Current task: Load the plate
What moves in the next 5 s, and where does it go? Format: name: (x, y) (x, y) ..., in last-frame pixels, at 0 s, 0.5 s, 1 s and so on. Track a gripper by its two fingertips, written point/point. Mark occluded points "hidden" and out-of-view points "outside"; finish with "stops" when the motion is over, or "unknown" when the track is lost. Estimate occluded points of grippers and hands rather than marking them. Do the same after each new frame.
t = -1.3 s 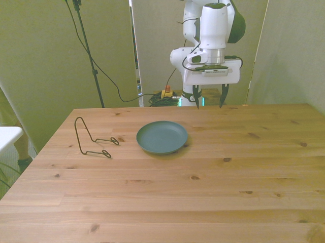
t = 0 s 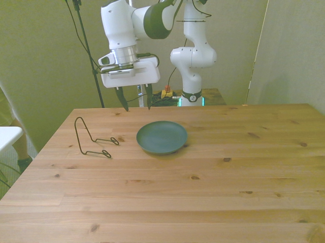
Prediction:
teal round plate: (162, 138) (162, 138) (162, 138) (162, 138) (162, 138) (162, 137) (160, 133) (149, 120) (124, 104) (101, 102) (83, 103)
robot gripper: (127, 111)/(149, 109) (122, 129)/(142, 125) (133, 136)/(152, 130) (136, 138)/(151, 133) (138, 139)/(148, 135) (139, 138)/(144, 137) (136, 131)/(138, 131) (125, 113)/(128, 113) (104, 87)/(107, 88) (87, 79)/(89, 81) (72, 78)/(74, 79)

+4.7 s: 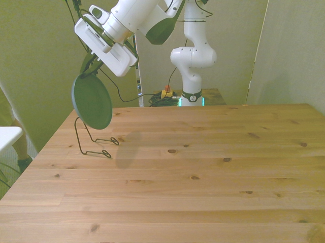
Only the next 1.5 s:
teal round plate: (92, 101) (79, 106) (79, 116) (83, 117)
robot gripper: (80, 76)/(82, 78) (69, 80)/(71, 82) (69, 90)/(71, 91) (73, 91)/(75, 93)

